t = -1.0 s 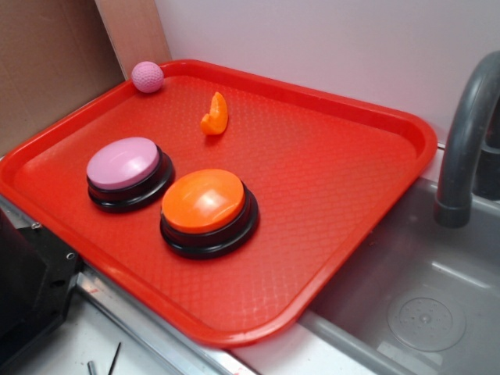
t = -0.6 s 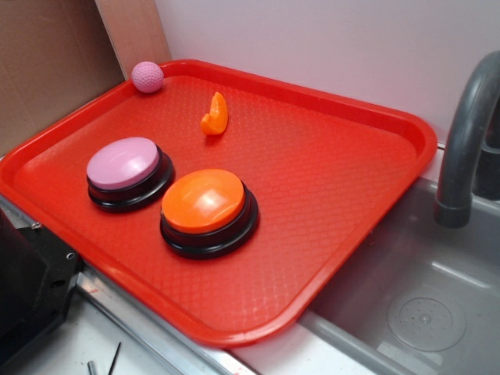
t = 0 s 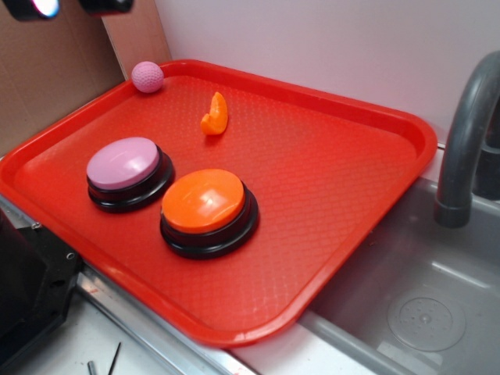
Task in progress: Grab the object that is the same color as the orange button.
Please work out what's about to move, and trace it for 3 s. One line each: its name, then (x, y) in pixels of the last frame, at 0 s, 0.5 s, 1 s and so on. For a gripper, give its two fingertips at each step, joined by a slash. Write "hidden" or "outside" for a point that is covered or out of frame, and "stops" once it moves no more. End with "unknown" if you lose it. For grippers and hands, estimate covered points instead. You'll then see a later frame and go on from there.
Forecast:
robot's right gripper: (52, 18)/(112, 12) (122, 59)/(182, 48) (174, 110)/(227, 103) (199, 126)/(237, 123) (201, 127)/(227, 124) (193, 60)/(222, 57) outside

